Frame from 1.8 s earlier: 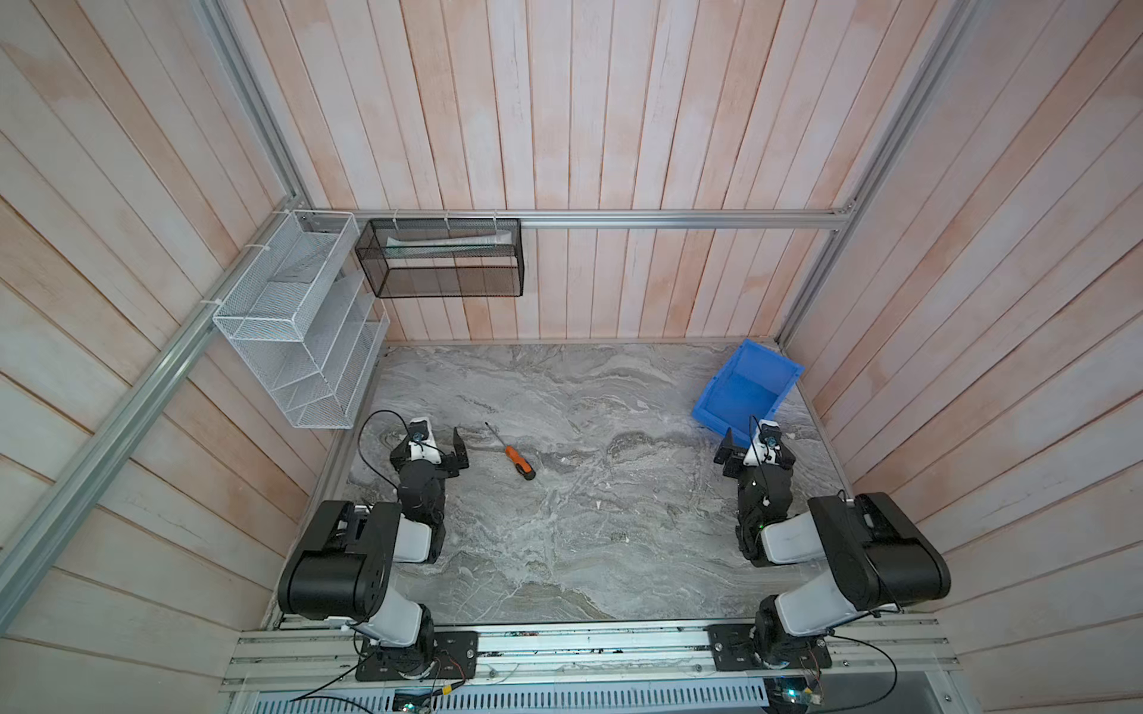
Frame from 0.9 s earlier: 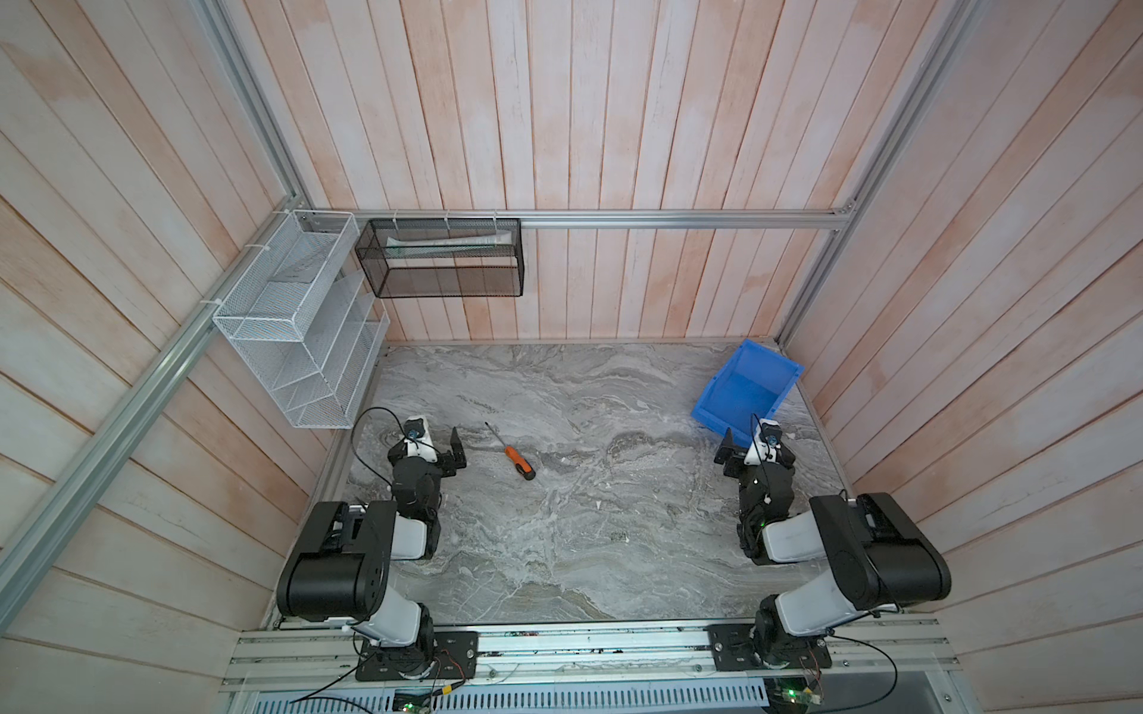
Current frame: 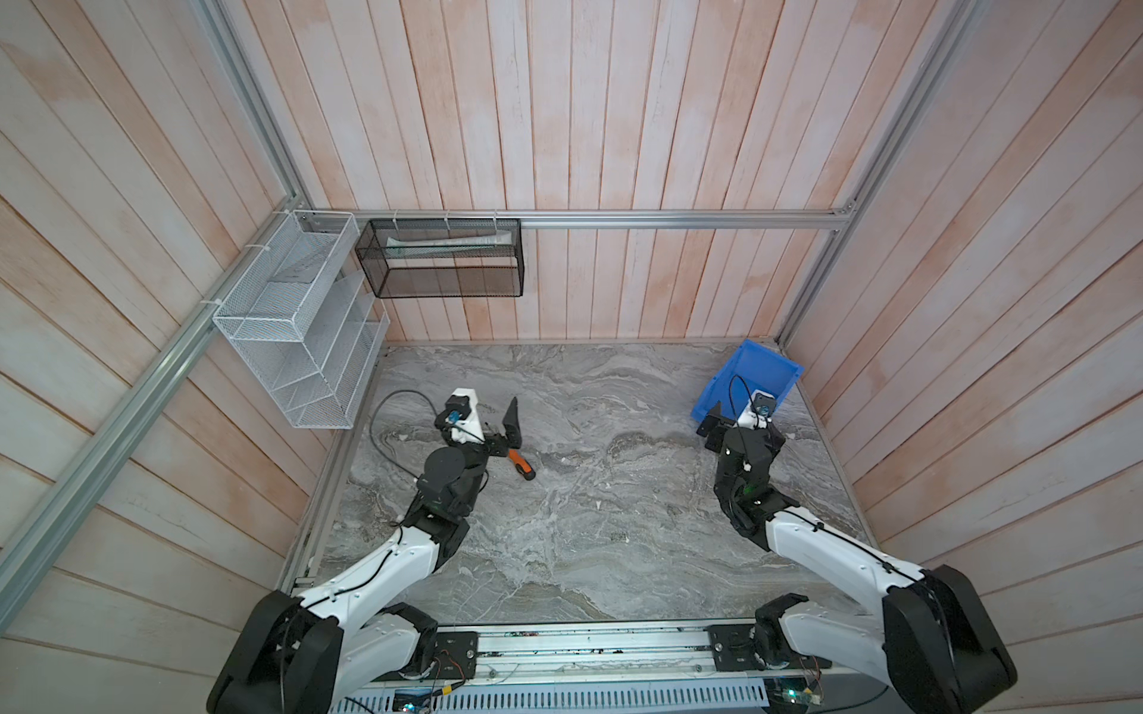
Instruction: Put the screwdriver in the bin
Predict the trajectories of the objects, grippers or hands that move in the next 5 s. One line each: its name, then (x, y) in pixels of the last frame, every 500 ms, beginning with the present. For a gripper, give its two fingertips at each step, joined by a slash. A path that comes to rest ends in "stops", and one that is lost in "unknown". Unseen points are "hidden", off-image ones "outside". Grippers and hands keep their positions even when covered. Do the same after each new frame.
blue plastic bin: (746, 393) (746, 393) (740, 388) (658, 378) (565, 375) (551, 364) stops
robot's left gripper: (467, 396)/(516, 400) (550, 396)/(594, 417) (527, 402)/(571, 415) (497, 405)/(540, 406) (469, 423)/(508, 414) (468, 424)/(507, 416) (463, 428)/(502, 419) (453, 446)/(477, 424) (455, 452)/(476, 428) (452, 447)/(473, 425) (452, 443)/(473, 421)
robot's right gripper: (720, 403)/(766, 421) (696, 374)/(730, 386) (703, 387)/(709, 389) (627, 401)/(632, 400) (564, 406)/(568, 403) (552, 397)/(557, 391) (554, 388)/(573, 374) (521, 444)/(541, 428) (515, 473)/(532, 461) (518, 470)/(529, 463) (532, 473)/(542, 465)

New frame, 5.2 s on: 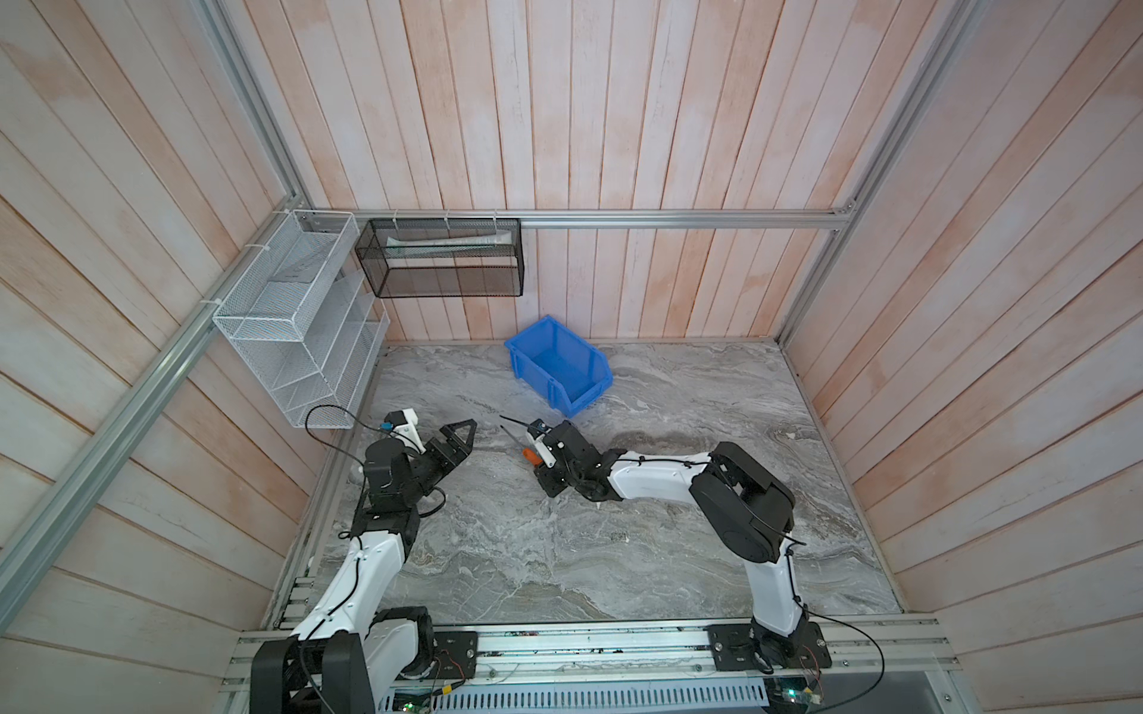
orange-handled screwdriver: (525, 452) (550, 406) (570, 354) (570, 351) (561, 359) (561, 368) (561, 369) (559, 376) stops
robot's left gripper: (452, 444)/(474, 423) (469, 435)/(494, 419) (505, 405)/(535, 398) (507, 404)/(537, 395) (503, 405)/(534, 396) (502, 407)/(533, 398) (500, 412)/(532, 402) (498, 417)/(530, 406) (494, 399)/(528, 390) (427, 398)/(470, 381) (381, 428)/(426, 409)
robot's right gripper: (536, 472)/(547, 465) (556, 448)/(566, 439) (586, 362)/(598, 360) (571, 370)/(581, 371) (562, 377)/(571, 379) (561, 382)/(571, 385) (560, 382)/(571, 384) (557, 378)/(571, 382) (562, 339)/(585, 343) (680, 367)/(713, 382) (751, 417)/(792, 441)

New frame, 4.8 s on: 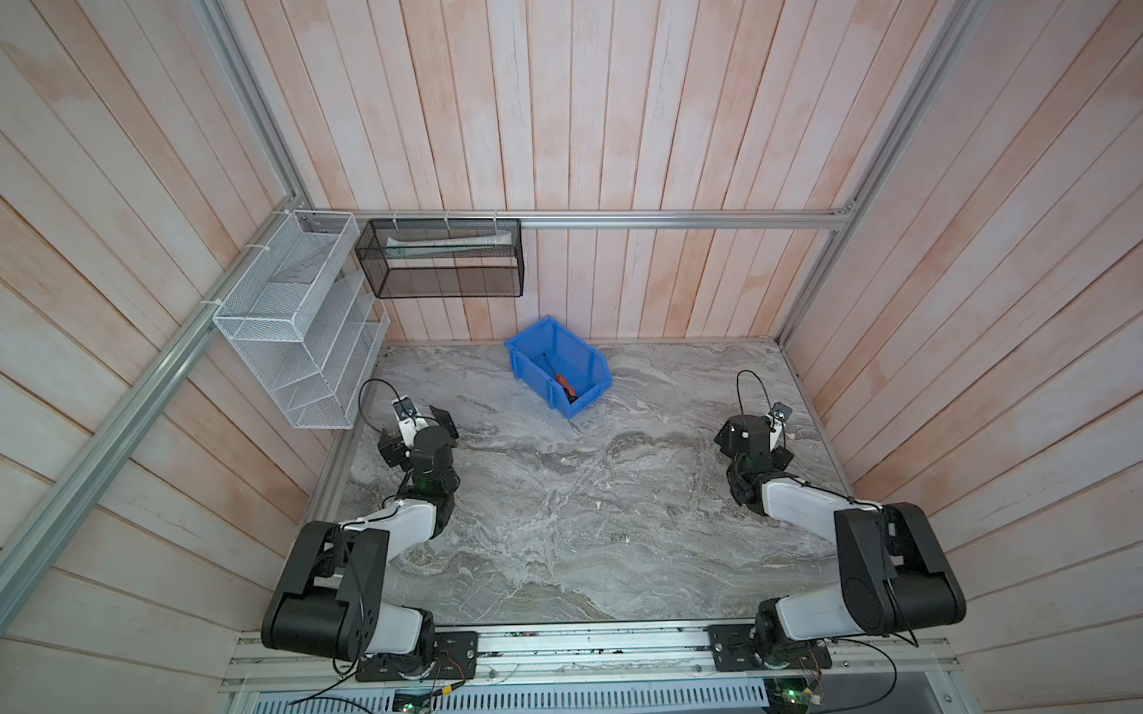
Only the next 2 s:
robot's left gripper: (387, 429)/(431, 408) (382, 432)/(428, 414) (397, 436)/(442, 424) (402, 433)/(446, 423) (406, 438)/(451, 429)

